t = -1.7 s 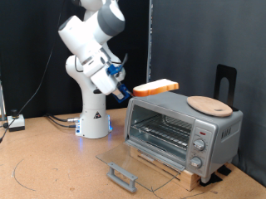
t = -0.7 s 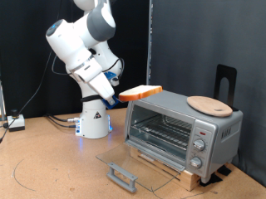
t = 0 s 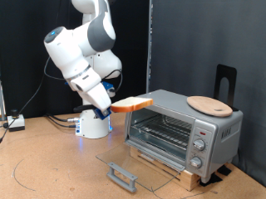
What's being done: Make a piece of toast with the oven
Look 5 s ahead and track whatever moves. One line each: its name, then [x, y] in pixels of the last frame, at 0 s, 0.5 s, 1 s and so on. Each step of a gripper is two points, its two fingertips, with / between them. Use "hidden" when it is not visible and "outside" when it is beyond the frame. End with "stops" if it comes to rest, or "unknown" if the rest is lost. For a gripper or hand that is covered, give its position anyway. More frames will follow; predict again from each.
slice of bread: [132, 104] [128, 116] [135, 124] [148, 126] [154, 127] [152, 130] [150, 132] [148, 132] [152, 129] [159, 124] [163, 123]
fork with black handle and blue grip block: [106, 110] [104, 120] [112, 127] [127, 127] [134, 127] [130, 130] [125, 132] [122, 133] [130, 130] [140, 124] [145, 122]
gripper: [105, 114]/[100, 111] [99, 127]/[94, 123] [109, 132]/[103, 128] [129, 132]/[122, 129] [135, 131]/[127, 129] [130, 135]/[123, 132] [123, 139]/[116, 136] [120, 139]/[114, 136] [129, 135]/[122, 133] [143, 128]/[135, 126] [148, 127]/[140, 125]

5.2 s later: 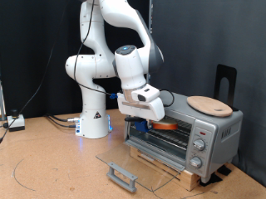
fork with black handle and blue grip block: [146, 122] [138, 128] [132, 131] [131, 131] [133, 128] [136, 128] [119, 128] [114, 124] [119, 108] [125, 94] [135, 89]
gripper: [148, 127]/[140, 125] [140, 133]/[132, 131] [133, 136]/[125, 134] [132, 136]/[125, 133] [135, 133]/[127, 131] [138, 132]/[130, 130] [118, 135]/[111, 132] [110, 131]/[104, 128] [119, 110]/[113, 109] [121, 99]/[114, 99] [141, 88]/[133, 90]

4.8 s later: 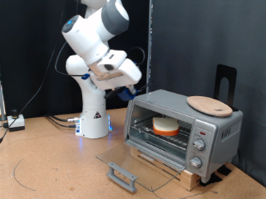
fork with black handle and blue grip block: [130, 91] [143, 87] [153, 86] [163, 89] [168, 91] stops
gripper: [133, 93]/[125, 94] [149, 85]/[139, 87] [159, 86]/[149, 86] [169, 92]/[160, 92] [176, 93]/[162, 93] [179, 92]/[161, 92] [178, 78]/[160, 80] [175, 74]/[157, 77] [162, 77]/[147, 81] [141, 82]/[127, 84] [135, 87]/[125, 84]

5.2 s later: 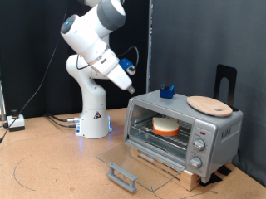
gripper: [132, 91]/[125, 84] [128, 94]/[127, 80] [126, 97]/[132, 78] [115, 103]/[122, 82] [95, 115]/[105, 94] [86, 121]/[96, 99] [80, 142]/[93, 121] [84, 144]/[94, 123] [86, 162]/[96, 141] [92, 166]/[102, 145] [107, 162]/[114, 142]

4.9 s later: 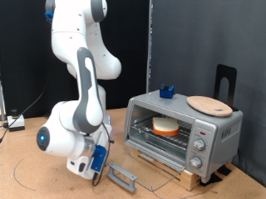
glass oven door with grey handle: [139, 166] [140, 162] [142, 152] [147, 144] [152, 135] [158, 131] stops
gripper: [105, 163]/[112, 143] [109, 153]/[115, 133] [107, 138]/[111, 117] [114, 128]/[117, 107] [127, 119]/[130, 98] [137, 116]/[140, 96] [124, 120]/[131, 100] [127, 121]/[132, 100] [125, 126]/[131, 103] [128, 127]/[132, 103] [130, 132]/[133, 107]

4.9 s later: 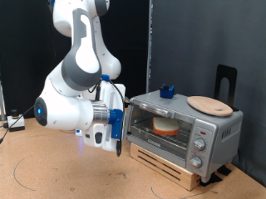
gripper: [129, 132]/[132, 106] [133, 139]/[134, 112] [139, 149]/[140, 121] [156, 163]/[158, 136] [165, 175]/[166, 149] [175, 176]/[175, 151] [183, 177]/[184, 152] [190, 175]/[191, 151] [192, 173]/[193, 155] [193, 165]/[193, 162] [193, 165]/[193, 162]

